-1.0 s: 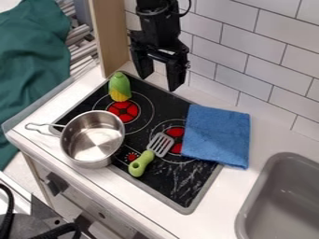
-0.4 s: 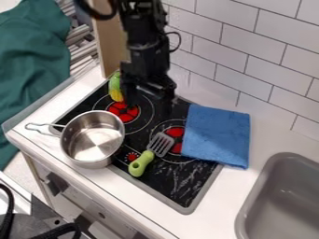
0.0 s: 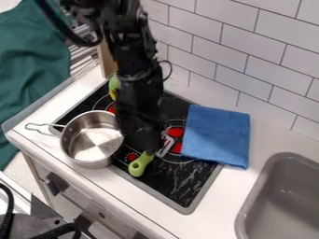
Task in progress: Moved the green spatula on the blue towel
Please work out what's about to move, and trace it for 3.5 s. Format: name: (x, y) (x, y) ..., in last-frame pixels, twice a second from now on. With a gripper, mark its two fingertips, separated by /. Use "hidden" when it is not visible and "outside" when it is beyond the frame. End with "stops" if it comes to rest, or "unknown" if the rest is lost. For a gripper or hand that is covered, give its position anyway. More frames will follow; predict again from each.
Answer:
green-handled spatula: (152, 154) (153, 154) (156, 154) (166, 146) (178, 135) (195, 131) (214, 131) (229, 132)
black robot gripper: (125, 134)/(151, 151) (130, 150)/(161, 172) (140, 155)/(167, 175) (154, 148)/(172, 160) (167, 135)/(183, 146) (178, 127)/(197, 139) (188, 123)/(215, 137) (196, 120)/(229, 135)

